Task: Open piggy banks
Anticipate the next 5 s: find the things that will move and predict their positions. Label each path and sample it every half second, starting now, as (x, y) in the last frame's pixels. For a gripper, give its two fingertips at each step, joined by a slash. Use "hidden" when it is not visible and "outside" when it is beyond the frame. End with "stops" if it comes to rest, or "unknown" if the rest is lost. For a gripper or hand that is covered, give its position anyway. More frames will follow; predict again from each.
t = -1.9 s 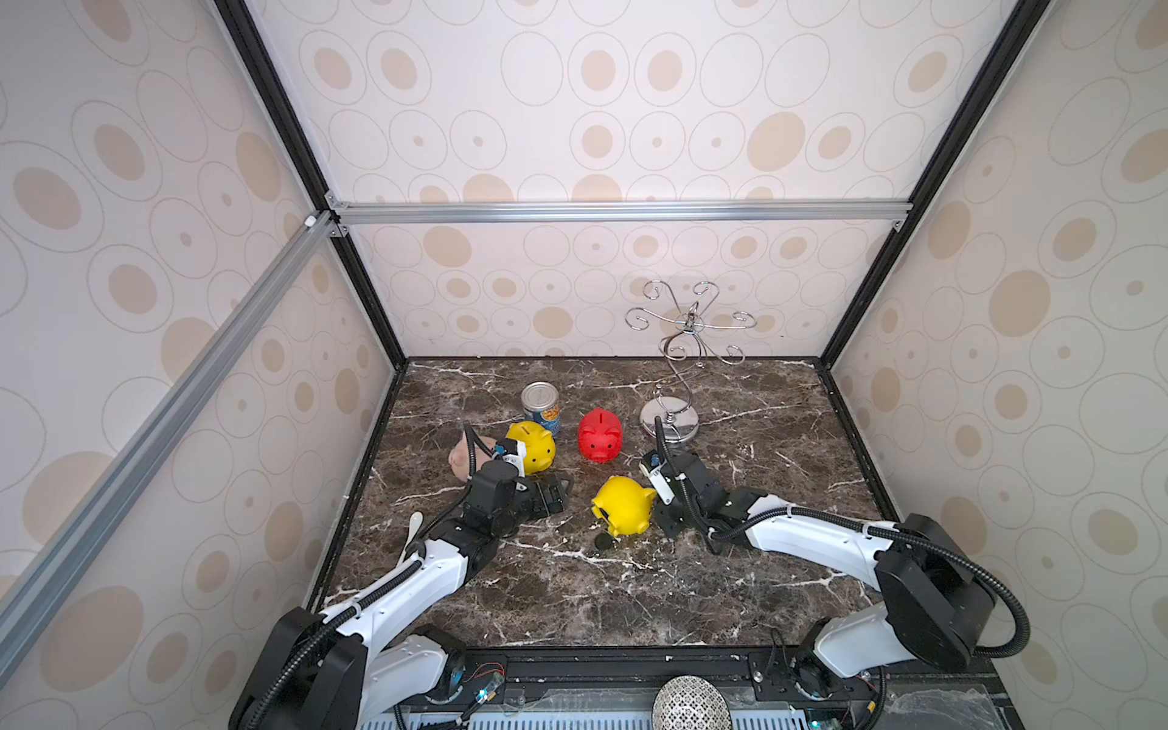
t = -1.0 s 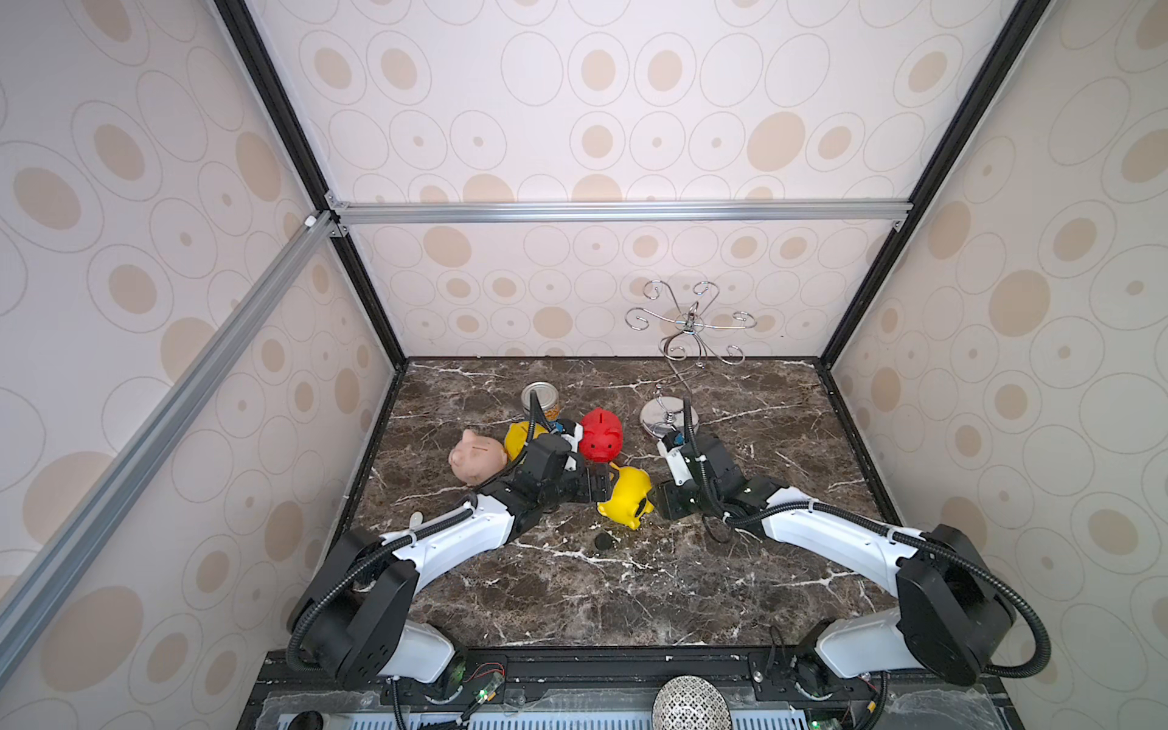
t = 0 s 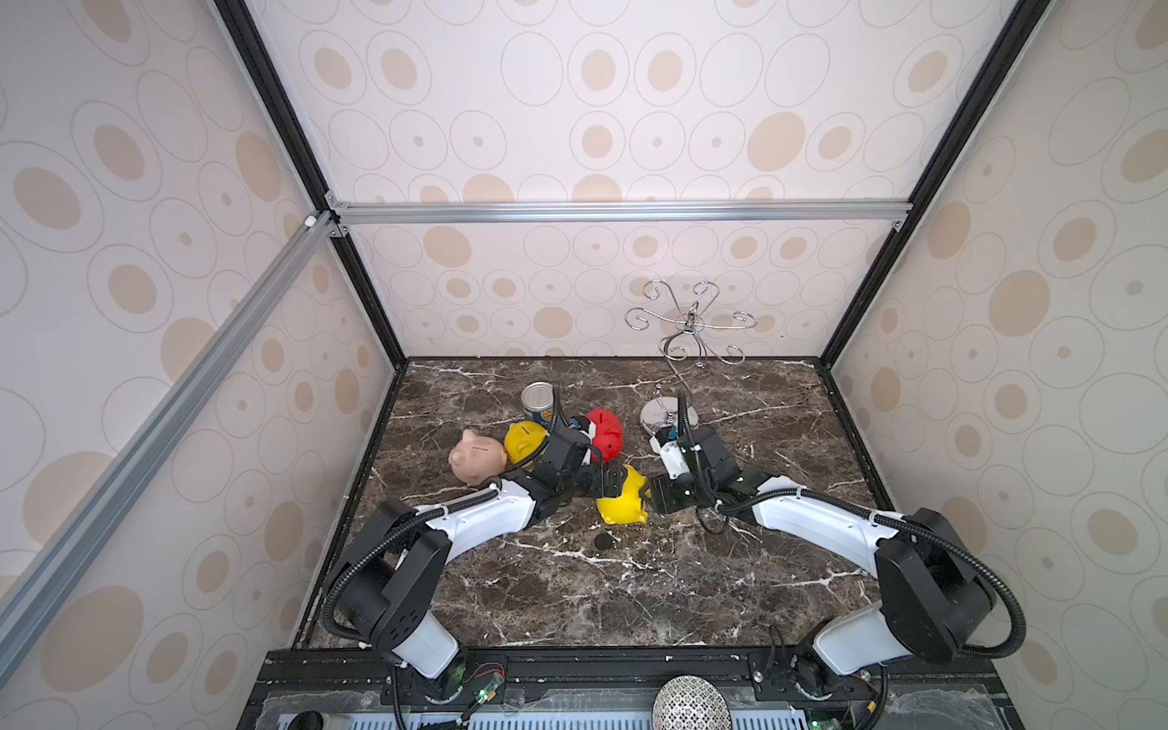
robot's right gripper: (641, 492)/(659, 485) (638, 484)/(653, 478) (630, 483)/(642, 478) (643, 465)/(655, 462) (654, 490)/(659, 491) (637, 499)/(641, 501) (639, 499)/(641, 501) (643, 499)/(644, 500) (635, 503)/(638, 505) stops

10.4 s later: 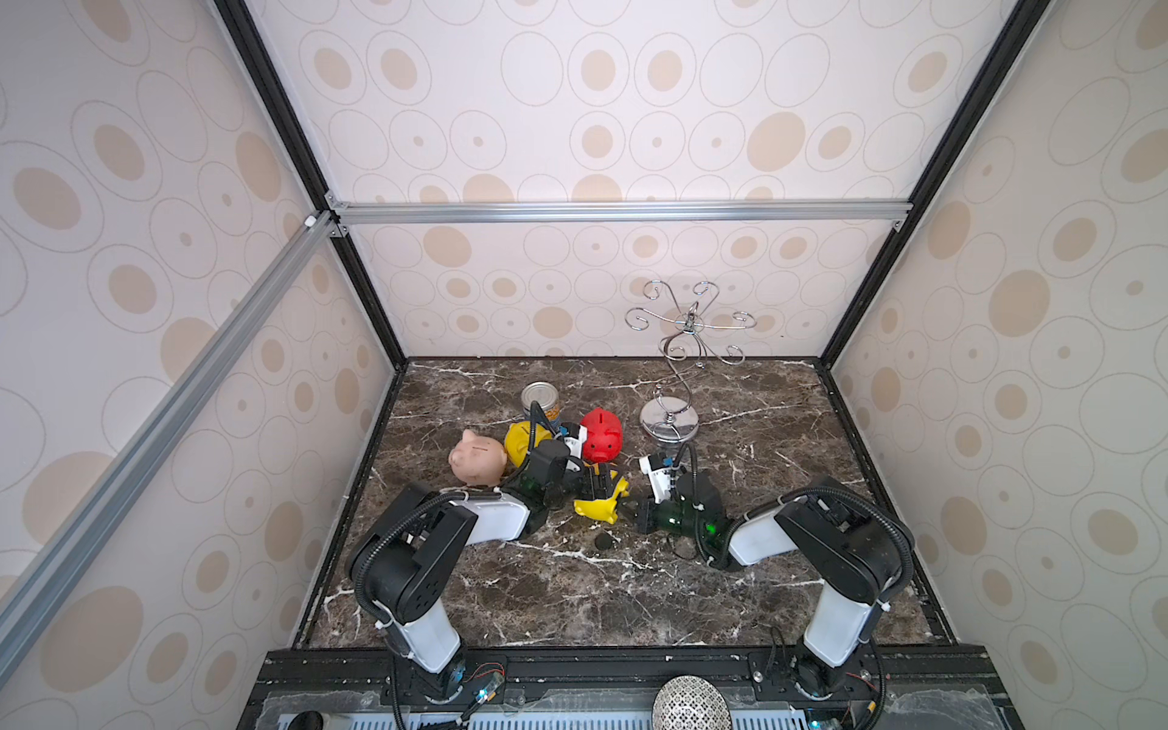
robot's right gripper: (615, 504)/(615, 504) (613, 505)/(613, 505) (612, 511)/(612, 511) (611, 513)/(611, 513) (612, 513)/(612, 513) (609, 513)/(609, 513) (620, 515)/(620, 515) (641, 507)/(646, 503) (622, 520)/(627, 515) (618, 513)/(623, 507) (613, 514)/(618, 507)

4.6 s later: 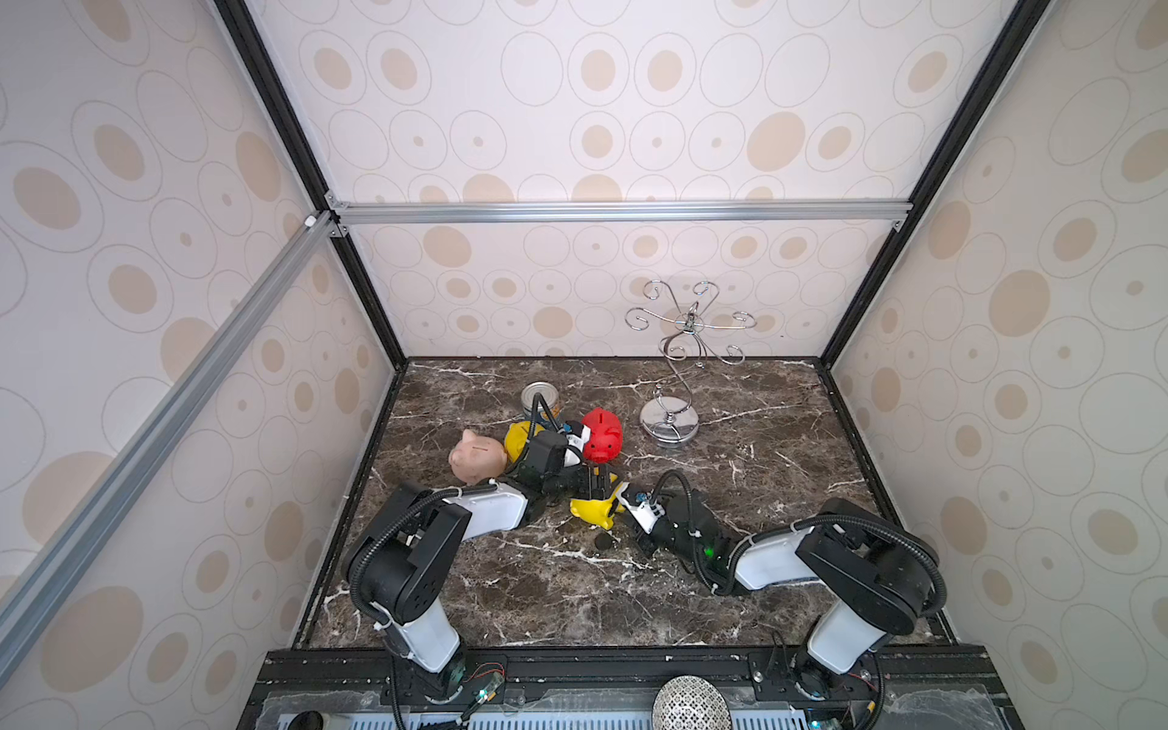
black round plug: (615, 507) hidden hidden hidden hidden hidden hidden hidden hidden hidden (641, 558)
robot's right gripper: (615, 514)/(621, 506) (611, 513)/(617, 506) (608, 509)/(613, 502) (605, 503)/(607, 501) (605, 499)/(605, 499) (603, 498)/(603, 498) (604, 498)/(604, 498) (614, 506)/(614, 506) (629, 515)/(629, 515) (639, 544)/(639, 544) (641, 554)/(645, 550)

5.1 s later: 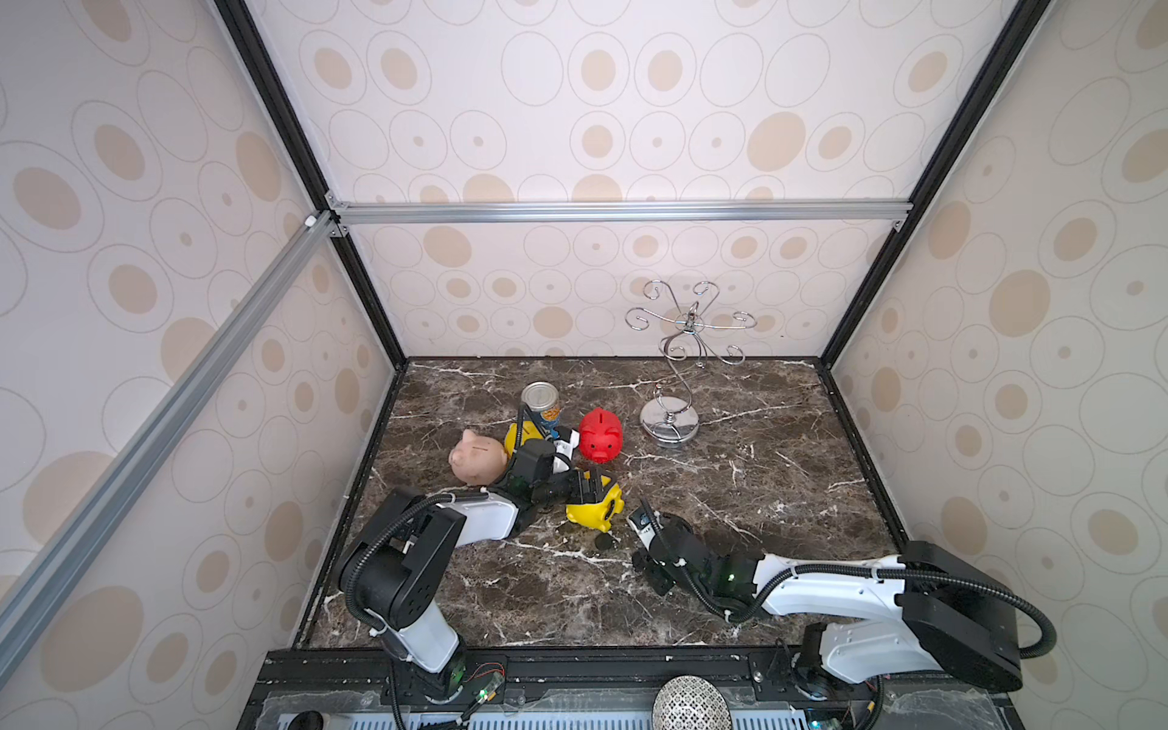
robot's left gripper: (584, 479)/(616, 480) (572, 470)/(607, 467) (544, 470)/(580, 462) (554, 480)/(590, 474) (574, 480)/(608, 478) (584, 483)/(617, 481) (580, 488)/(614, 484) (576, 489)/(611, 486) (573, 475)/(610, 474) stops
robot's right gripper: (638, 551)/(645, 545) (592, 536)/(618, 512) (596, 514)/(623, 493) (615, 497)/(640, 481) (615, 499)/(639, 482) (627, 499)/(651, 484) (621, 524)/(647, 507) (631, 508)/(658, 494) (641, 491)/(664, 480) (636, 517)/(659, 504) (624, 491)/(647, 479)

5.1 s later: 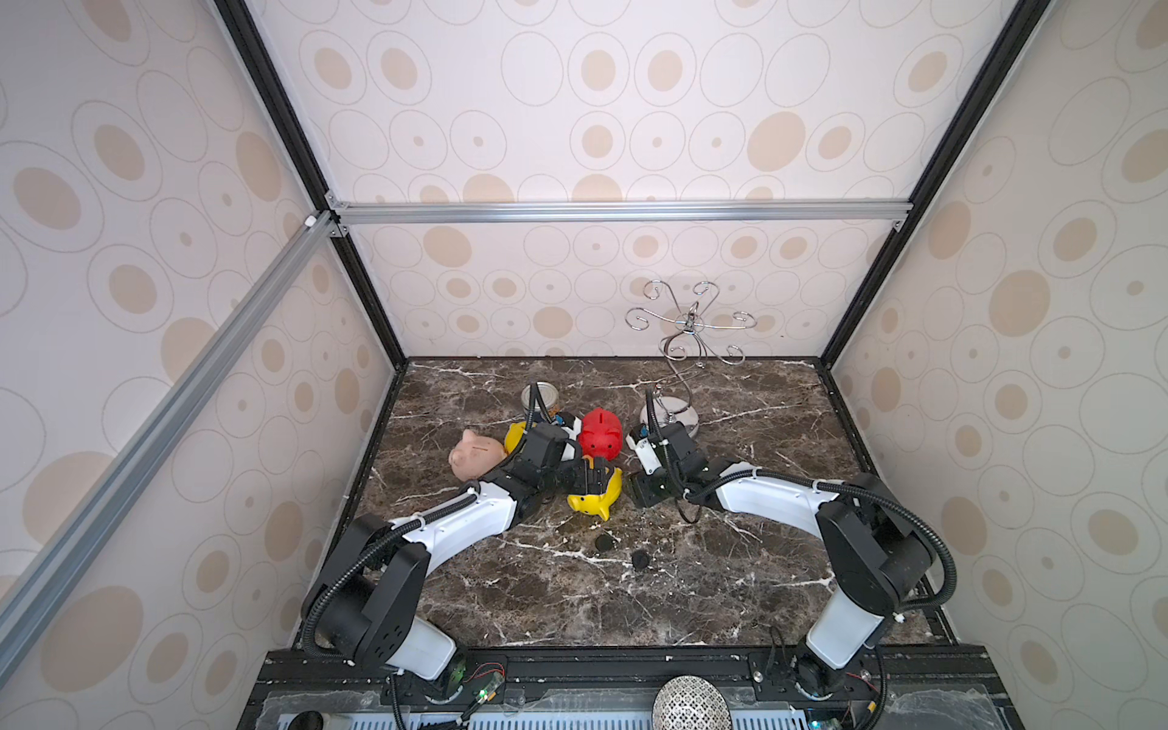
robot's left gripper: (574, 467)/(613, 470) (572, 471)/(608, 474) (573, 470)/(608, 472) (572, 470)/(607, 472) (572, 470)/(607, 472) (573, 471)/(608, 473) (572, 477)/(609, 480) (552, 464)/(592, 463) (557, 454)/(588, 455) (572, 458)/(598, 459) (574, 457)/(598, 459)
robot's right gripper: (623, 487)/(646, 476) (629, 485)/(649, 475) (612, 532)/(628, 518) (602, 516)/(616, 506) stops

